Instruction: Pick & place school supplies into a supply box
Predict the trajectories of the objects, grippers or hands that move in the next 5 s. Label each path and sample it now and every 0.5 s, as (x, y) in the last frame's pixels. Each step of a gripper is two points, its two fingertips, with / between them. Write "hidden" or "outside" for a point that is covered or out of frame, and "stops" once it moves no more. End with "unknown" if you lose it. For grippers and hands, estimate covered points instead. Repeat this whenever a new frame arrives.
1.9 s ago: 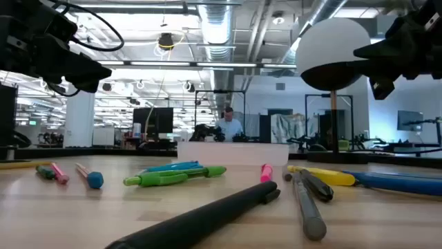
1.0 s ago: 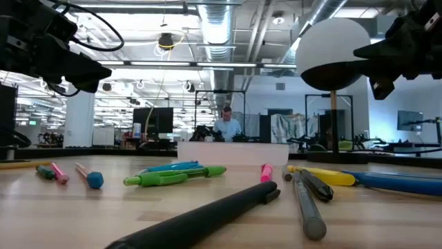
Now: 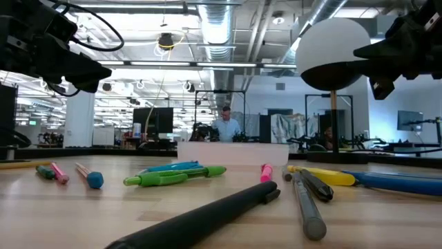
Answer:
robot's left gripper: (110, 74)/(100, 69) (109, 75)/(100, 68) (117, 65)/(111, 56) (115, 64)/(108, 56) (107, 57)/(97, 46) (94, 57)/(79, 45) (96, 49)/(81, 38) (99, 77)/(88, 69) (101, 81)/(91, 73) stops
robot's right gripper: (353, 56)/(347, 66) (353, 56)/(347, 66) (352, 56)/(347, 66) (352, 17)/(346, 26) (337, 8)/(329, 16) (289, 9)/(285, 16) (293, 37)/(291, 46) (364, 97)/(368, 103) outside outside outside

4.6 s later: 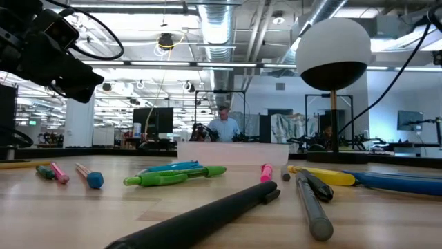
grey pen: hidden hidden hidden hidden hidden hidden hidden hidden (428, 167) (349, 138) (263, 110)
robot's right gripper: outside outside outside outside outside outside outside outside (435, 170)/(435, 170) (340, 136)/(340, 136) (256, 105)/(256, 105)

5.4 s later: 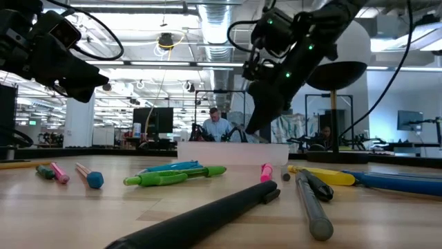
grey pen: (249, 133) (246, 149) (245, 154) (244, 158) stops
robot's left gripper: (106, 82)/(97, 75) (106, 82)/(97, 75) (99, 103)/(91, 94) (96, 105)/(91, 97) (38, 128)/(37, 128) (3, 135)/(3, 140) outside outside outside outside outside
robot's right gripper: (246, 132)/(246, 132) (246, 140)/(248, 139) (241, 104)/(242, 104) (254, 98)/(253, 97) (260, 107)/(257, 106) (259, 105)/(256, 104) (259, 105)/(256, 104) (256, 102)/(254, 101) (256, 102)/(254, 101) (260, 101)/(257, 100) (262, 101)/(258, 101)

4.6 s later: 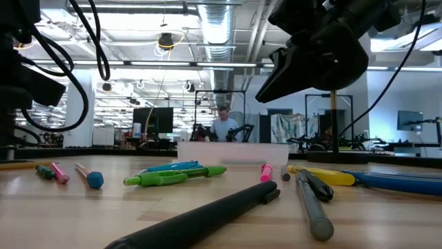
black pen: hidden hidden hidden (35, 161) (61, 152) (111, 133) (192, 128) (228, 134) (231, 156) (231, 161) (231, 161)
robot's left gripper: outside outside (25, 169)/(23, 171) (41, 168)/(40, 169) (62, 156)/(62, 156) (134, 122)/(134, 123) (216, 117)/(216, 117) (229, 142)/(229, 142) (227, 140)/(229, 141) (222, 113)/(223, 114) (184, 96)/(183, 99)
robot's right gripper: (261, 101)/(257, 100) (262, 101)/(259, 100) (282, 107)/(277, 106) (298, 105)/(291, 104) (299, 105)/(291, 104) (307, 114)/(300, 113) (327, 131)/(320, 130) (354, 139)/(347, 138) (369, 147)/(365, 146) (407, 150)/(404, 151) outside

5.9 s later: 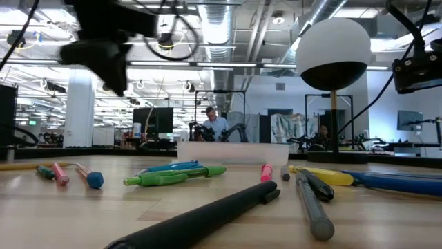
dark pen: hidden hidden (301, 113) (269, 111) (232, 121) (225, 149) (225, 160) stops
pink pencil: (60, 175) (60, 175) (60, 175) (60, 175) (60, 175) (60, 175) (60, 175) (60, 175) (60, 175) (67, 179) (70, 181)
robot's left gripper: (121, 89)/(118, 94) (78, 120)/(76, 125) (71, 128)/(70, 132) (73, 127)/(72, 131) (73, 127)/(71, 131) (62, 134)/(60, 138) (24, 144)/(20, 147) outside outside outside outside
robot's right gripper: outside (430, 174)/(430, 174) (346, 128)/(346, 128) (243, 104)/(243, 104) (227, 126)/(227, 126) (218, 139)/(219, 138) (217, 129)/(216, 128) (217, 114)/(215, 113) (232, 117)/(228, 117) (296, 132)/(288, 130) (357, 125)/(347, 121)

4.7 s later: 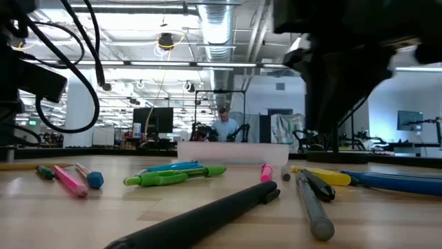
yellow pencil: (27, 166) (33, 166) (47, 163) (51, 161) (50, 160) (50, 160) (50, 160) (49, 160) (50, 160) (64, 157) (77, 154)
robot's left gripper: outside (10, 173)/(10, 173) (46, 162)/(46, 162) (63, 140)/(63, 140) (48, 143)/(46, 151) (33, 158)/(35, 167) (27, 164)/(30, 169) (28, 168)/(30, 171) (26, 171)/(26, 173) (18, 173)/(18, 174) (41, 164)/(41, 164)
robot's right gripper: (324, 132)/(314, 130) (381, 111)/(370, 108) outside/(428, 77) (441, 79)/(425, 78) (431, 78)/(417, 77) (432, 84)/(417, 81) (434, 85)/(419, 82) stops

